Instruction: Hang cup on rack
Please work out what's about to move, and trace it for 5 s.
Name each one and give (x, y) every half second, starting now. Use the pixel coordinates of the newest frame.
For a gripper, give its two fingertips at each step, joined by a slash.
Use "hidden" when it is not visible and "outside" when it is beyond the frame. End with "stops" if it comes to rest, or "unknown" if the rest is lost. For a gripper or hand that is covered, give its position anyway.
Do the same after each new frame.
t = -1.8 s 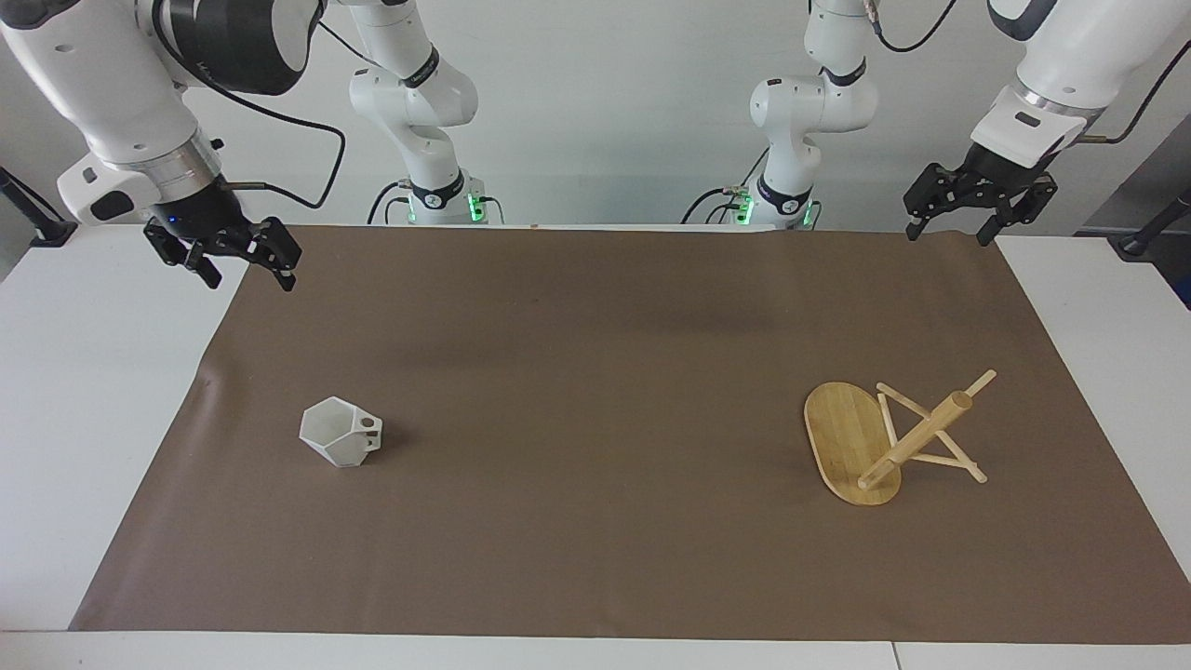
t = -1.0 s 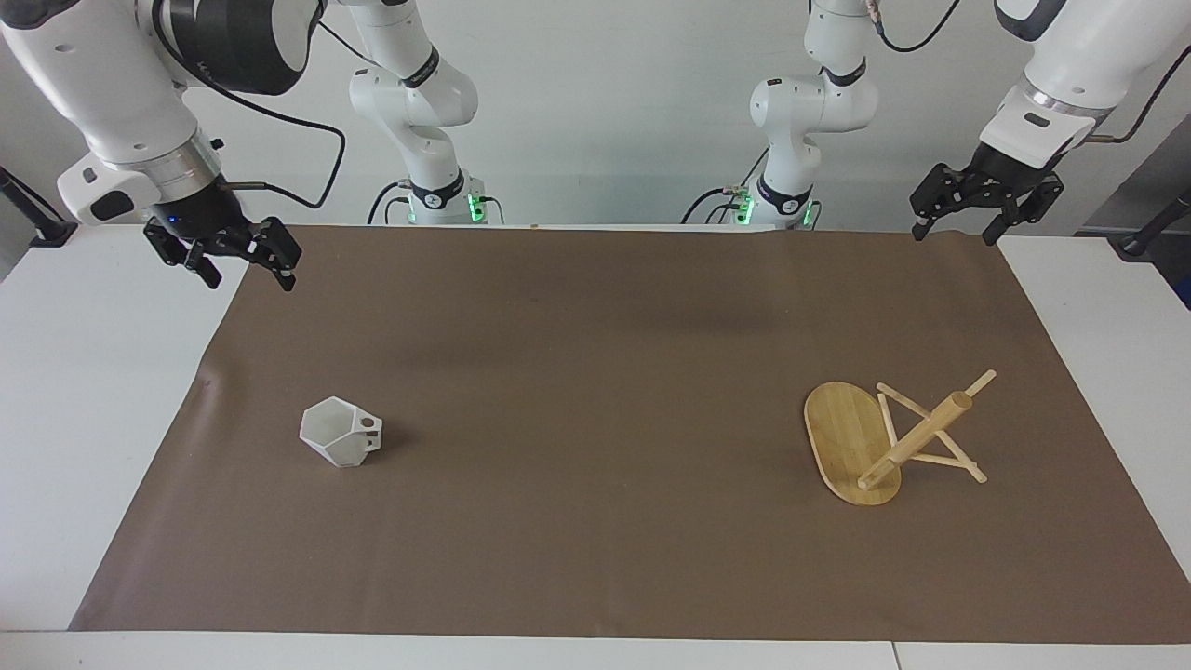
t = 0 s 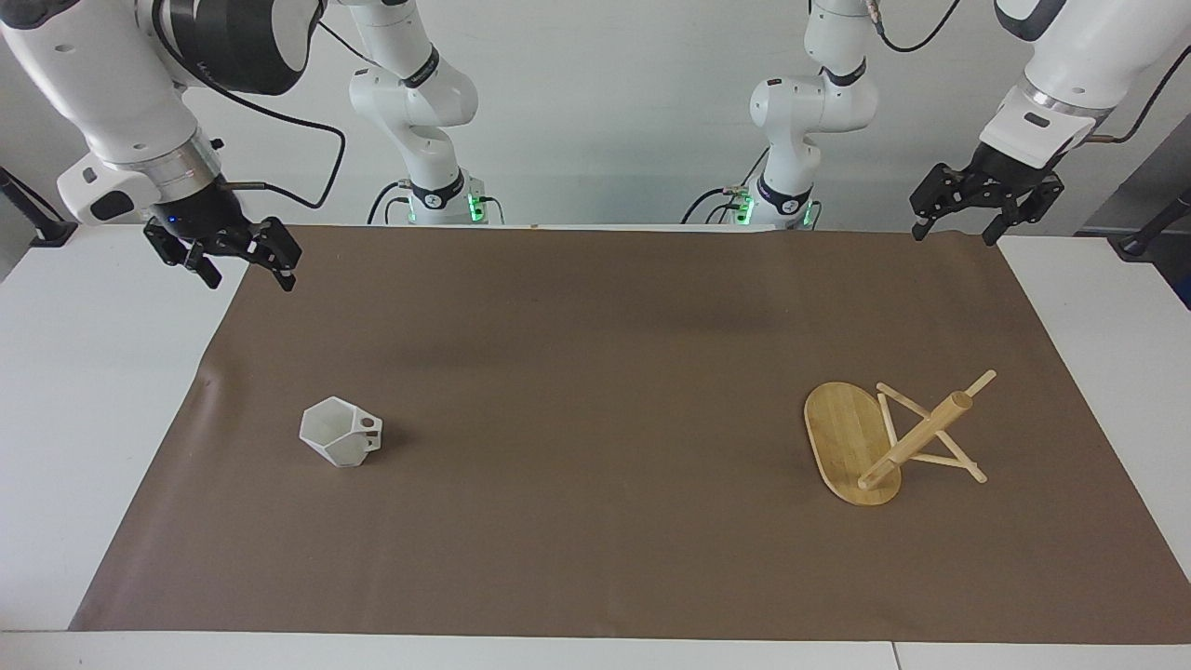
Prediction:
robot's right gripper: (218, 283)/(287, 286) (218, 283)/(287, 286) (218, 283)/(287, 286) (218, 283)/(287, 286) (218, 283)/(287, 286) (218, 283)/(287, 286) (217, 283)/(285, 286) (217, 283)/(286, 285) (235, 352)/(303, 347) (261, 398)/(323, 393) (264, 423)/(323, 420)

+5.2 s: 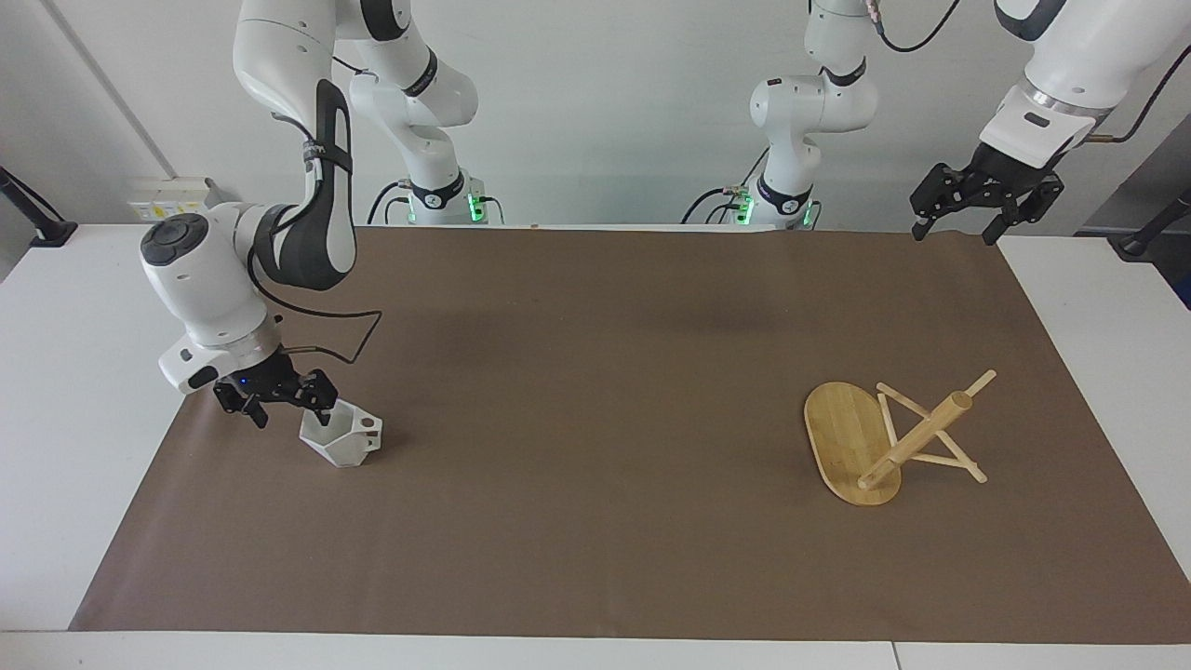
white hexagonal cup: (341, 432) (341, 432) (341, 432) (341, 432) (341, 432) (335, 433) (333, 434) (359, 398) (513, 361) (643, 309) (731, 259)
robot's left gripper: (922, 234)/(988, 237) (922, 234)/(988, 237) (922, 234)/(988, 237) (922, 234)/(988, 237) (922, 234)/(988, 237) (922, 234)/(988, 237) (922, 234)/(988, 237) (921, 234)/(987, 237) (910, 246)/(957, 229) (879, 254)/(886, 221) (878, 258)/(851, 220)
robot's right gripper: (266, 424)/(324, 422) (268, 425)/(324, 423) (275, 431)/(314, 430) (283, 432)/(316, 431) (290, 434)/(315, 433) (297, 434)/(308, 434) (302, 434)/(304, 434) (320, 398)/(322, 398) (477, 365)/(479, 365) (611, 313)/(613, 312) (695, 265)/(696, 264)

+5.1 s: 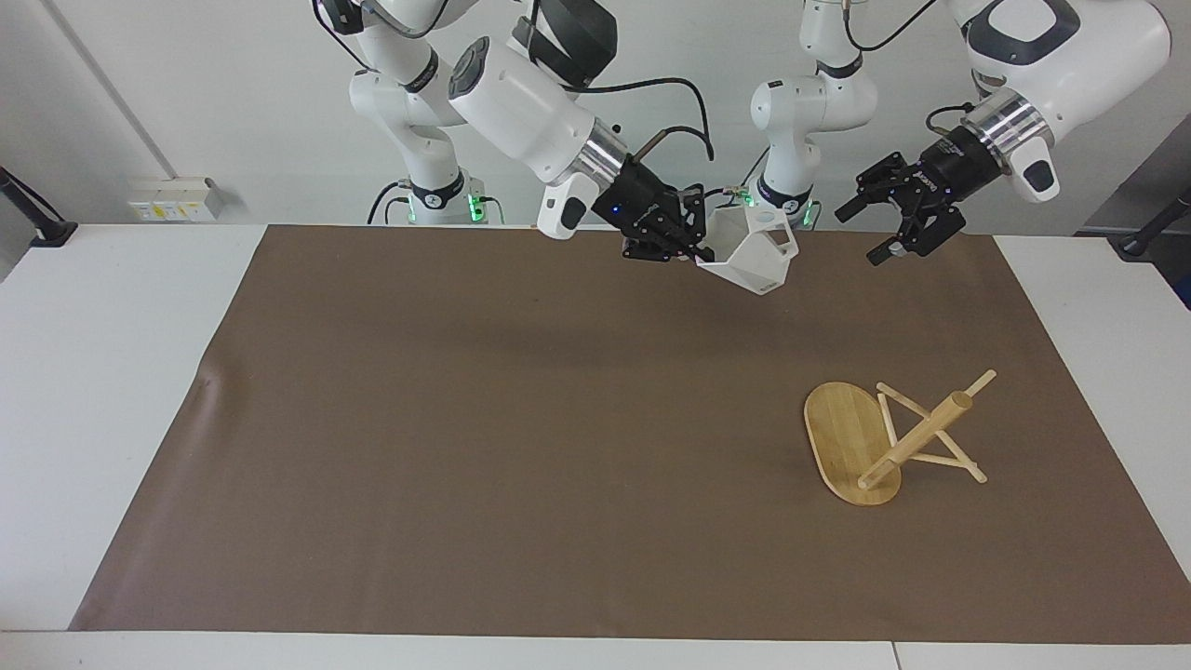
white hexagonal cup: (748, 249) (767, 240) (767, 242) (767, 244) (766, 245) (765, 246) (765, 246) (769, 251) (803, 284) (823, 351) (829, 386)
robot's left gripper: (873, 259)/(842, 219) (821, 262)/(791, 222) (813, 275)/(778, 235) (814, 289)/(777, 248) (796, 288)/(762, 247) (787, 286)/(761, 254) (789, 286)/(763, 255) (788, 290)/(763, 258) (833, 316)/(796, 283) (851, 368)/(808, 338) (854, 395)/(809, 369)
robot's right gripper: (707, 262)/(709, 261) (728, 252)/(730, 251) (728, 254)/(730, 253) (728, 255)/(730, 253) (727, 256)/(729, 254) (726, 257)/(728, 256) (703, 266)/(745, 241) (679, 279)/(732, 249) (475, 322)/(536, 313) (284, 325)/(354, 323) (228, 305)/(296, 307)

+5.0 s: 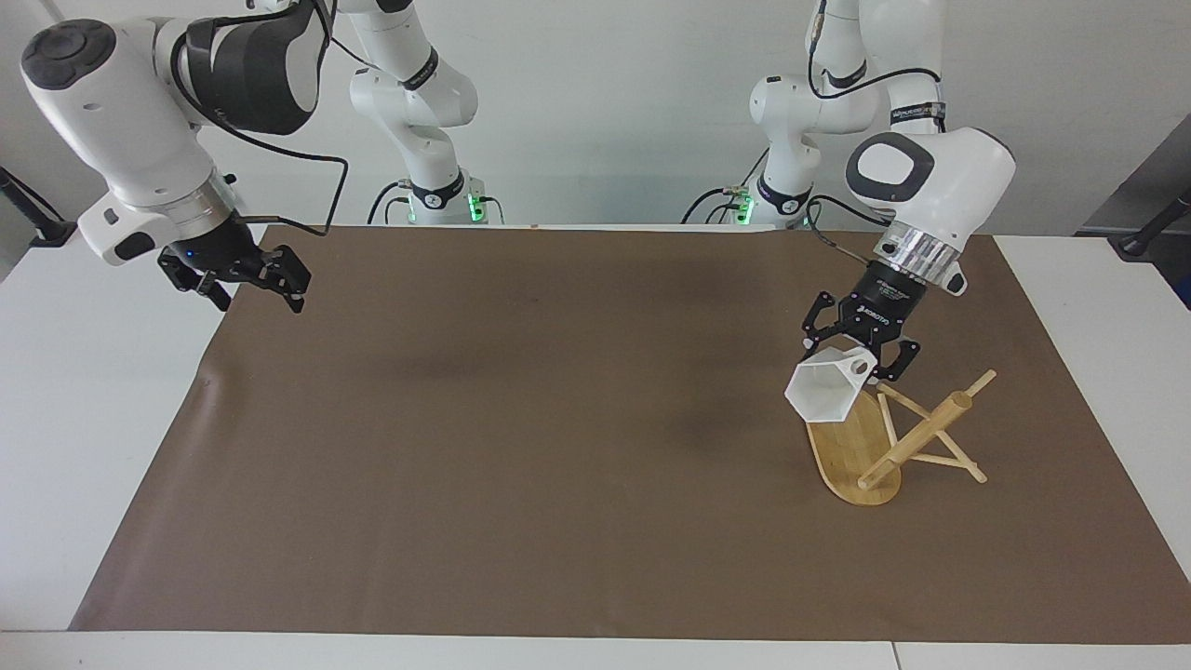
white hexagonal cup: (828, 385) (838, 397) (849, 406) (862, 412) (870, 416) (889, 422) (891, 424) (888, 432) (884, 432) (875, 433) (888, 432)
robot's left gripper: (852, 394)/(808, 368) (859, 404)/(813, 380) (871, 412)/(824, 389) (879, 416)/(831, 395) (888, 419)/(840, 401) (903, 422)/(855, 406) (905, 424)/(857, 408) (918, 422)/(856, 402) (930, 414)/(868, 387) (975, 366)/(909, 334) (971, 340)/(920, 299)
robot's right gripper: (229, 305)/(297, 307) (223, 295)/(288, 299) (226, 283)/(293, 285) stops

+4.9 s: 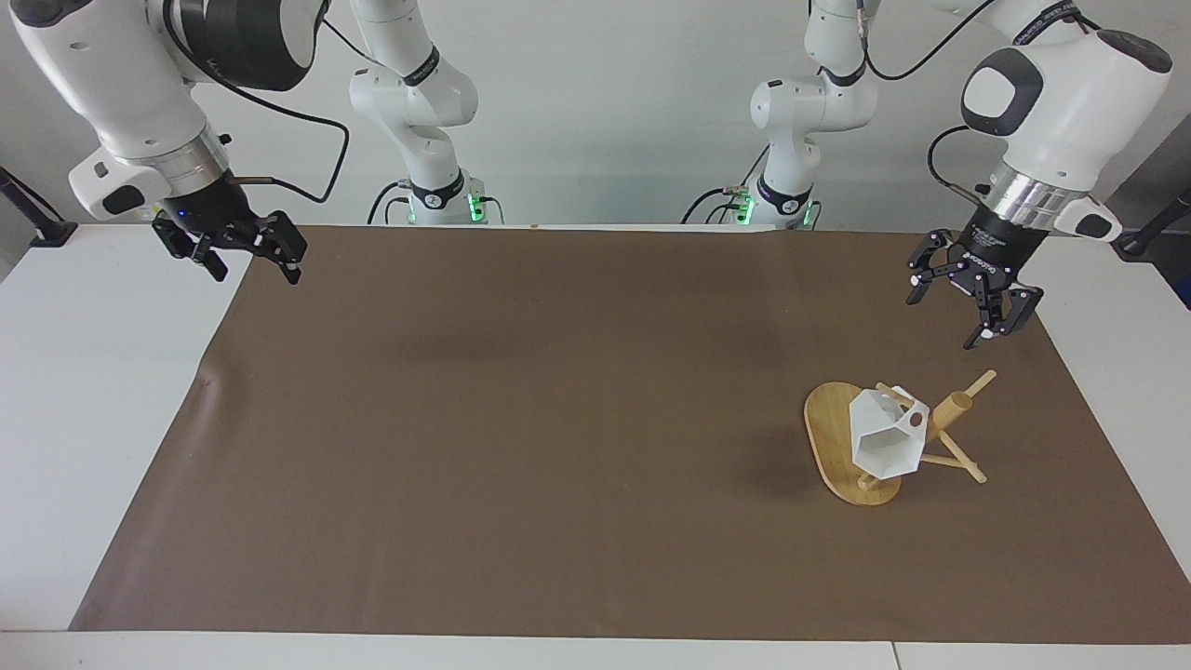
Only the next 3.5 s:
robot's left gripper: (972, 344)/(917, 304) (961, 326)/(933, 283) (943, 310)/(969, 281) (925, 278)/(988, 272) (928, 248)/(993, 247) (932, 232)/(997, 231) (922, 245)/(986, 244) (923, 242)/(987, 241)

